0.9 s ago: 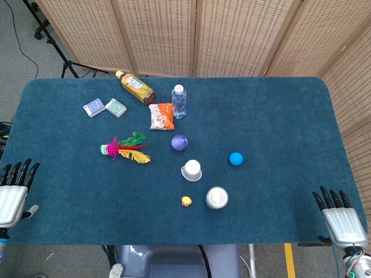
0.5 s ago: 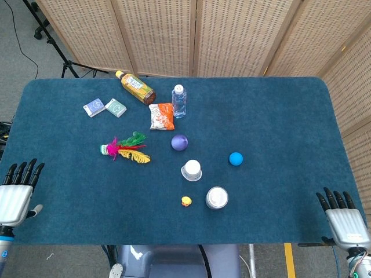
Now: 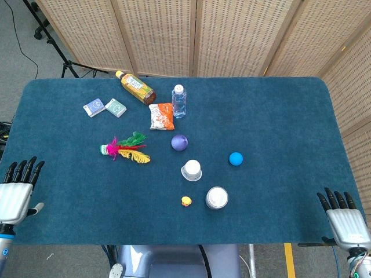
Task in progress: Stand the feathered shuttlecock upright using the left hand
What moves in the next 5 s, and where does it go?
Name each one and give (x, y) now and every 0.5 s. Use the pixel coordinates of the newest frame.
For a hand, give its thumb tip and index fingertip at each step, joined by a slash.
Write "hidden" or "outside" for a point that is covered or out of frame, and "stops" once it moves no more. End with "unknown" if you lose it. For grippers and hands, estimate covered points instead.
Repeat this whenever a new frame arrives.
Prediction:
colorful feathered shuttlecock: (124, 149) (124, 149) (124, 149) (124, 149) (124, 149) (124, 149) (124, 148) (128, 145) (139, 139) (134, 140) (132, 142)
left robot hand: (42, 204)/(43, 162) (56, 193)/(57, 151) (101, 175)/(104, 148) (119, 164)/(121, 145) (132, 159)/(135, 141) (138, 155)/(140, 142) (137, 150)/(138, 144) (137, 146)/(138, 143) (136, 140)/(136, 135) (131, 140)/(131, 136) (129, 144)/(128, 140)

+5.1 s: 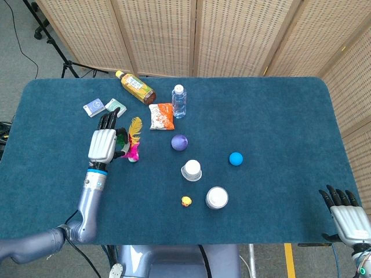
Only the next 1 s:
colorful feathered shuttlecock: (131, 142) (131, 150) (130, 152)
left robot hand: (128, 145)/(127, 141) (131, 145)/(131, 138) (120, 162)/(118, 116)

